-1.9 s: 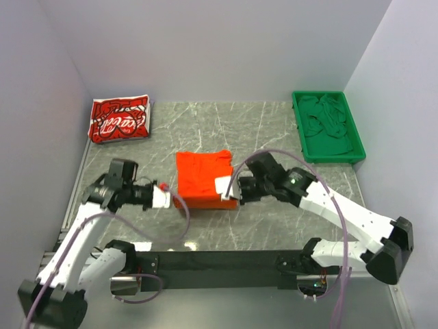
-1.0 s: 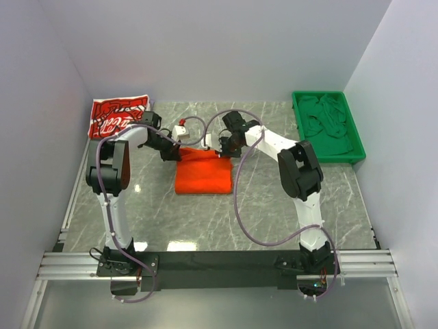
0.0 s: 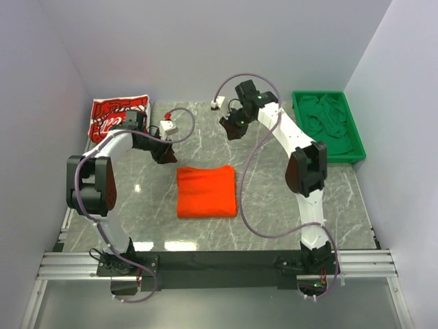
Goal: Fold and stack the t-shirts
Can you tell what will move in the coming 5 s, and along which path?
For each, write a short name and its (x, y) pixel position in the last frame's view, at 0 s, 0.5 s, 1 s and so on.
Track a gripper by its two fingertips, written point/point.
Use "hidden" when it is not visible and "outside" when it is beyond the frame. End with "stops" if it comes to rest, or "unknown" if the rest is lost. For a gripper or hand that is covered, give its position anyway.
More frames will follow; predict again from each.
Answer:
orange t-shirt: (206, 192) (206, 192) (206, 193) (204, 202) (203, 196) (204, 192) stops
robot's left gripper: (175, 154)/(178, 161) (203, 161)/(204, 170) (207, 176)/(207, 180) (207, 184)/(207, 184) (206, 173)/(206, 173) (208, 170)/(208, 172) (190, 151)/(192, 159) (187, 163)/(189, 170) (188, 163)/(188, 164) (188, 163)/(189, 167) (190, 164)/(190, 168)
robot's right gripper: (227, 140)/(228, 137) (212, 162)/(214, 160) (210, 173)/(211, 172) (211, 188)/(211, 188) (211, 186)/(211, 186) (219, 171)/(221, 170) (231, 163)/(236, 161) (228, 172)/(231, 170) (231, 177)/(234, 175) (234, 181)/(234, 181) (233, 181)/(233, 181)

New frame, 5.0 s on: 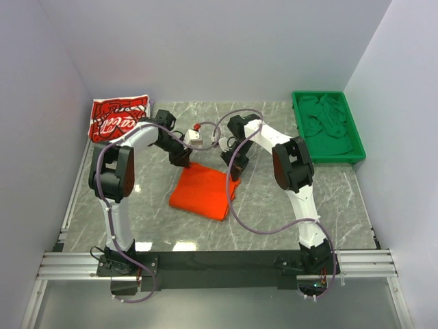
orange t-shirt: (204, 191) (204, 189) (205, 185) (211, 179) (217, 174) stops
robot's left gripper: (190, 164)/(190, 168) (190, 168)/(190, 168) (194, 158)/(194, 158) (192, 158)/(192, 158) (176, 141)/(181, 144) (168, 111)/(184, 117) (202, 145)/(203, 144) (207, 158)/(208, 157) (208, 159)/(209, 158) (208, 171)/(209, 170) (205, 181)/(206, 180)
robot's right gripper: (233, 181)/(233, 181) (234, 181)/(234, 181) (234, 181)/(234, 181) (239, 167)/(239, 167) (241, 155)/(251, 148) (235, 120)/(251, 113) (222, 149)/(226, 151) (225, 159)/(227, 161) (227, 161)/(228, 163) (227, 172)/(228, 173) (226, 184)/(227, 185)

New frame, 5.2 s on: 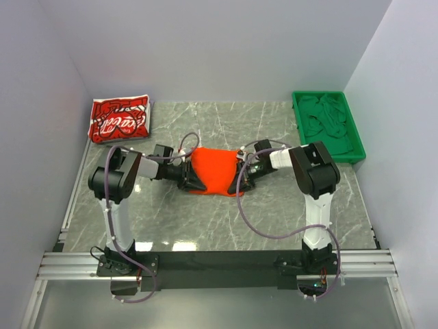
orange t-shirt: (216, 172) (218, 171) (219, 171) (219, 171) (219, 171) (218, 171) (217, 171) (212, 167) (199, 142) (176, 120) (160, 108)
robot's left gripper: (204, 190)/(206, 188) (193, 188)/(196, 185) (162, 167)/(169, 163) (147, 172)/(154, 164) (147, 176)/(154, 166) (174, 180)/(182, 166) (193, 177)/(200, 162) (198, 166)/(201, 161) (189, 132)/(190, 132) (162, 106)/(163, 106) (156, 94)/(157, 94)
robot's right gripper: (229, 192)/(230, 193) (236, 190)/(237, 190) (211, 184)/(219, 175) (195, 197)/(199, 187) (196, 192)/(196, 192) (195, 181)/(195, 181) (190, 176)/(190, 176) (187, 173)/(187, 173) (212, 157)/(225, 149) (223, 158)/(237, 151) (223, 158)/(237, 152)

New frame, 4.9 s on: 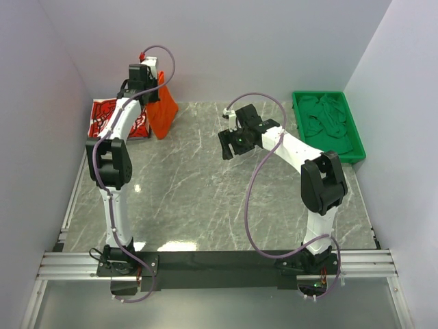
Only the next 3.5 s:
orange t-shirt: (162, 109) (156, 100) (149, 88) (132, 103) (122, 110) (116, 114) stops
robot's left gripper: (156, 94)/(157, 94) (154, 85)/(154, 85) (145, 75)/(145, 75) (125, 87)/(125, 87) (104, 105)/(106, 105) (74, 102)/(92, 98) (85, 110)/(95, 107) (160, 130)/(177, 137)
robot's right gripper: (223, 158)/(237, 151) (223, 159)/(237, 152) (223, 159)/(236, 153) (222, 158)/(236, 152) (222, 159)/(235, 152) (224, 158)/(237, 151) (228, 157)/(242, 151) (256, 148)/(271, 144)

